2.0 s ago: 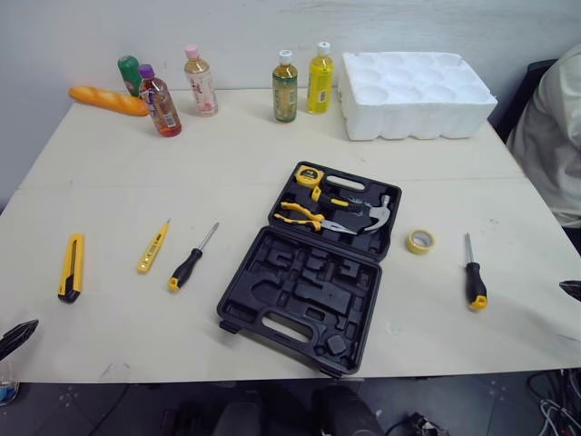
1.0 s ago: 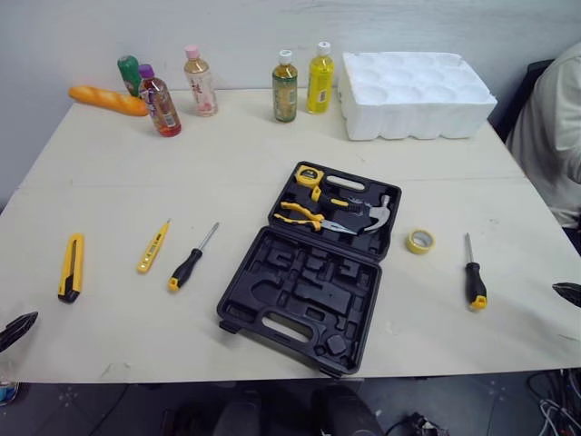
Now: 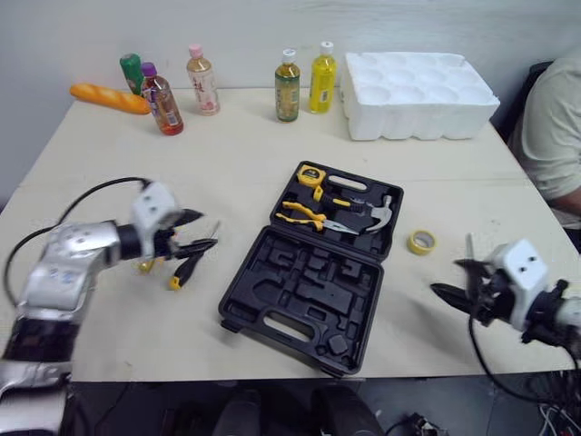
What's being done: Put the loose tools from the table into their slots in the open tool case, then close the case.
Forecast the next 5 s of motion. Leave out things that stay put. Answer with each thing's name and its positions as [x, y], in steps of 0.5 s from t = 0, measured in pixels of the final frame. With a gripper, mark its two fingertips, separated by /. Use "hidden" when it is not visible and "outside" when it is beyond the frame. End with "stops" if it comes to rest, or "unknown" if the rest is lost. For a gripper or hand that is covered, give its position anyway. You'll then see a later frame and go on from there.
black and yellow screwdriver: [192, 259] [194, 259] [196, 259] [192, 261] [189, 262] [186, 266] stops
yellow utility knife: hidden [75, 263] [75, 262] [69, 267] [63, 271] [67, 269] stops
left gripper: [203, 214]/[219, 241] [256, 223]/[258, 226] [264, 224]/[266, 228] [254, 234]/[256, 238] [245, 243]/[246, 247] [201, 267]/[203, 271] [36, 306]/[60, 313] [0, 313]/[17, 326] [46, 286]/[82, 304] [148, 260]/[170, 288] [178, 265]/[189, 281]
right gripper: [430, 286]/[454, 262] [402, 275]/[405, 270] [394, 270]/[396, 265] [384, 264]/[386, 259] [374, 257]/[376, 253] [401, 259]/[403, 254] [507, 273]/[536, 258] [558, 278]/[578, 260] [496, 271]/[521, 245] [364, 290]/[370, 238] [322, 292]/[324, 237]

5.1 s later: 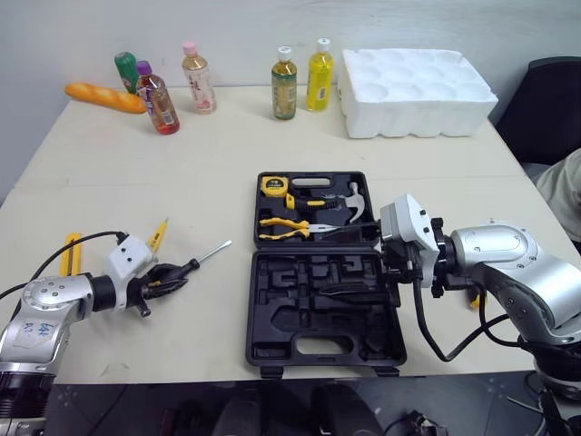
black and yellow screwdriver: [185, 269] [248, 243] [295, 253] [303, 260] stops
black and yellow screwdriver: [475, 277] [485, 283] hidden hidden hidden hidden hidden hidden hidden [481, 283] [481, 283]
yellow utility knife: [70, 266] hidden [74, 261] [75, 260] [80, 257] [78, 258] [77, 258] [82, 263] stops
left gripper: [181, 267]/[189, 281] [242, 236]/[245, 256] [284, 249]/[281, 261] [300, 255]/[296, 267] [307, 255]/[304, 271] [315, 255]/[313, 262] [314, 255]/[312, 260] [312, 260]/[310, 265] [229, 273]/[239, 283] [68, 298]/[102, 309] [37, 287]/[76, 294]
right gripper: [319, 292]/[320, 237] [345, 290]/[350, 236] [375, 298]/[392, 256] [379, 302]/[397, 260] [377, 298]/[398, 258] [371, 296]/[390, 254] [367, 297]/[384, 255] [367, 296]/[387, 257] [420, 297]/[446, 266] [520, 302]/[548, 281] [538, 293]/[567, 275]

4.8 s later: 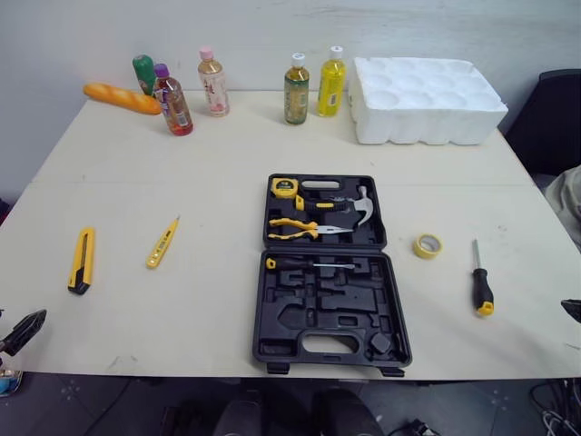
black and yellow screwdriver: [481, 283] [481, 283] [475, 278] [474, 277] [480, 276] [451, 249] [364, 274] [347, 273] [347, 266] [341, 272] [340, 273]
yellow utility knife: [82, 260] [82, 260] hidden [73, 266] [75, 264] [68, 269] [70, 264] stops
left gripper: [4, 310]/[46, 310] [87, 253]/[122, 270] [258, 227]/[264, 273] [323, 219]/[316, 276] [327, 217]/[321, 274] [296, 240]/[290, 292] [269, 247]/[268, 295] [266, 250]/[266, 297] [270, 253]/[270, 299] [273, 248]/[273, 295] [280, 247]/[280, 298]
right gripper: [560, 302]/[579, 283] [506, 279]/[546, 263] [458, 284]/[481, 277] [453, 276]/[499, 277] [467, 283]/[493, 280] [439, 260]/[460, 249] [364, 282]/[370, 269] [351, 281]/[353, 266] [352, 274]/[355, 259] [342, 279]/[345, 263] [324, 285]/[326, 245]

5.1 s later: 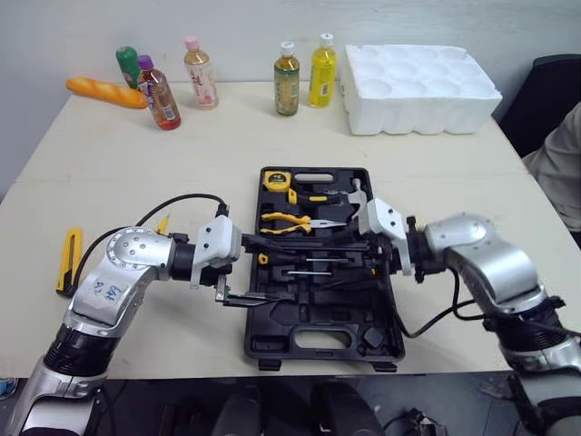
yellow voltage tester pen: [154, 242] [154, 242] [159, 241] [160, 242] [161, 243] [159, 244] [154, 246] [156, 244] [157, 243] [170, 241] [233, 233]
left gripper: [282, 247]/[281, 299] [287, 248]/[286, 298] [283, 243]/[282, 293] [173, 280]/[192, 312] [64, 317]/[101, 330] [23, 299]/[67, 306] [76, 263]/[119, 273] [132, 247]/[170, 255] [141, 248]/[172, 252] [162, 242]/[174, 248] [223, 231]/[231, 244]
right gripper: [320, 286]/[322, 241] [325, 271]/[327, 265] [330, 274]/[331, 269] [412, 271]/[428, 256] [493, 268]/[526, 243] [509, 260]/[544, 236] [438, 257]/[462, 222] [331, 276]/[341, 221] [319, 275]/[321, 220] [324, 272]/[324, 214] [345, 283]/[351, 230]

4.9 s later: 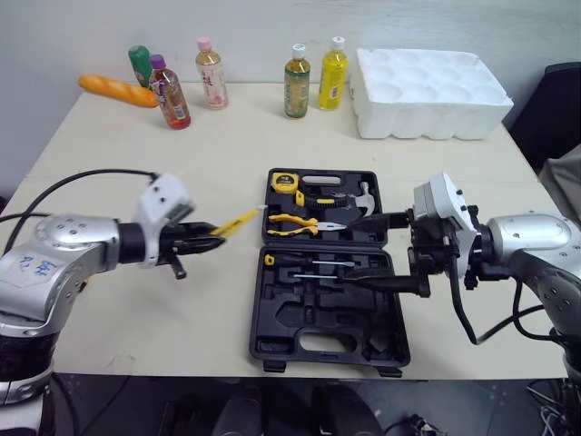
yellow voltage tester pen: [227, 229] [257, 251] [287, 274] [300, 284] stops
left gripper: [217, 227]/[225, 240] [248, 246]/[252, 261] [279, 266]/[279, 281] [292, 275]/[290, 291] [298, 268]/[294, 292] [306, 259]/[300, 292] [309, 269]/[305, 290] [313, 279]/[309, 287] [303, 269]/[300, 288] [171, 270]/[197, 288] [49, 304]/[92, 302]
right gripper: [342, 280]/[347, 226] [357, 294]/[365, 243] [373, 308]/[384, 259] [379, 313]/[391, 266] [378, 313]/[391, 266] [377, 314]/[390, 267] [375, 314]/[387, 266] [373, 314]/[385, 265] [373, 312]/[385, 264] [440, 288]/[461, 256] [504, 282]/[535, 259]

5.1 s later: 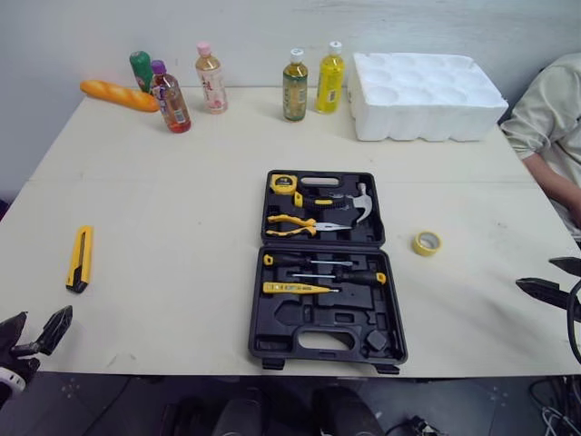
yellow utility knife: [80, 259] [79, 259] [80, 257] [82, 256] [90, 253] [138, 243] [274, 241] [319, 299] [328, 311] stops
left gripper: [26, 312]/[72, 306] [40, 292]/[85, 283] [44, 275]/[86, 266] [58, 265]/[99, 262] [76, 259]/[109, 259] [125, 250]/[143, 255] [259, 236]/[265, 257] [304, 288]/[302, 310] [312, 301]/[310, 320] [316, 302]/[314, 317] [320, 304]/[317, 314]
right gripper: [516, 282]/[548, 260] [447, 268]/[470, 230] [353, 263]/[359, 205] [329, 269]/[328, 207] [315, 272]/[310, 210] [327, 278]/[323, 221] [374, 314]/[379, 263] [388, 345]/[401, 295] [391, 348]/[404, 299] [388, 346]/[402, 298] [386, 343]/[399, 296]

